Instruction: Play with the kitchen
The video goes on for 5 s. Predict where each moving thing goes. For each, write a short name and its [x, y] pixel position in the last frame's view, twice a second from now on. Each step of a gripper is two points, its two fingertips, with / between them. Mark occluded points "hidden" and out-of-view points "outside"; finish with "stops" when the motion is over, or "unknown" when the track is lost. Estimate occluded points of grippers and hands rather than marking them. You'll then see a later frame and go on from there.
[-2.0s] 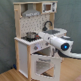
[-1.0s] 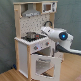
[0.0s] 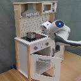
gripper: [43, 30]/[48, 36] [42, 31]/[47, 37] [40, 32]/[45, 37] [39, 31]/[44, 37] [38, 31]/[42, 36] [36, 31]/[41, 36] [35, 31]/[39, 35] [34, 32]/[38, 36] [33, 33]/[37, 36] stops

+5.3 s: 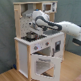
small steel pot: [31, 35] [31, 35] [31, 35] [32, 35] [35, 35] [37, 35] [40, 35] [43, 35] [44, 35] [46, 35] [47, 35]
gripper: [32, 34]/[37, 37] [32, 35]/[38, 37] [35, 36]/[35, 36] [37, 35]/[37, 35] [39, 35]/[39, 35] [42, 34]/[42, 34] [45, 35]/[45, 35] [47, 34]/[47, 34] [49, 34]/[49, 34] [50, 34]/[50, 34] [52, 35]/[52, 35]

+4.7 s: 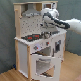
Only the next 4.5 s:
small steel pot: [46, 35] [48, 35] [49, 36] [51, 35] [51, 33] [51, 32] [51, 31] [50, 31] [50, 32] [49, 32]
gripper: [51, 35]/[51, 35] [52, 35]/[52, 35] [54, 36]/[54, 36] [55, 36]/[55, 36] [56, 35]/[56, 35] [55, 32]/[55, 32] [55, 31]/[55, 31] [54, 32]/[54, 32] [54, 33]/[54, 33] [52, 33]/[52, 33]

